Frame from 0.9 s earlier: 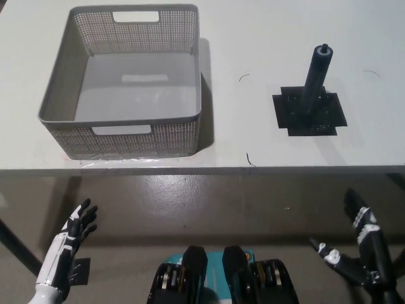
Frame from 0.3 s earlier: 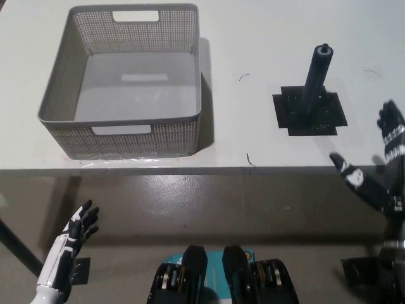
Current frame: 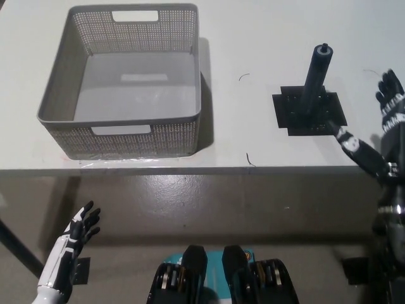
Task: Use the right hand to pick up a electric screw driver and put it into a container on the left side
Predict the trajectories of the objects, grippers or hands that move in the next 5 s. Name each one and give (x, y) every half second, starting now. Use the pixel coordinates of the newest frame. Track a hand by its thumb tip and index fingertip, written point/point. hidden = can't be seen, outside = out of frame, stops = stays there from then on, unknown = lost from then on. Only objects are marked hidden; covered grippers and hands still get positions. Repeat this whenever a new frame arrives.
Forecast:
black electric screwdriver: (316, 80) (316, 80) (316, 80) (316, 80) (317, 79) (324, 89) (322, 82) (274, 30) (212, 23) (154, 33) (141, 50)
left hand: (80, 222)/(92, 202) (80, 223)/(93, 203) (80, 223)/(94, 203) (81, 224)/(96, 204) (85, 225)/(100, 205) (86, 224)/(101, 203) (87, 223)/(101, 203) (87, 225)/(101, 205) (92, 228)/(104, 208) (97, 227)/(108, 207) (102, 224)/(113, 204)
right hand: (328, 122)/(390, 70) (309, 90)/(359, 53) (302, 95)/(339, 76) (294, 87)/(330, 73) (285, 79)/(323, 74) (305, 91)/(329, 81) (303, 86)/(323, 71) (256, 31)/(275, 15) (195, 26)/(213, 6) (137, 33)/(155, 11) (128, 55)/(146, 30)

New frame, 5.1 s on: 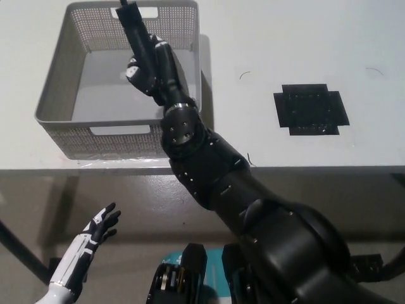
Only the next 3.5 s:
black electric screwdriver: (144, 54) (163, 54) (167, 41) (168, 54) (155, 52) (152, 51) (151, 54) (151, 54)
left hand: (103, 224)/(115, 203) (116, 219)/(129, 199) (125, 220)/(137, 199) (132, 221)/(145, 201) (134, 223)/(146, 203) (133, 232)/(144, 214) (109, 246)/(121, 232) (93, 240)/(107, 224)
right hand: (132, 61)/(150, 35) (158, 65)/(166, 37) (143, 33)/(162, 0) (135, 54)/(164, 0) (188, 41)/(233, 0) (258, 113)/(297, 56) (324, 232)/(369, 177) (317, 277)/(358, 239)

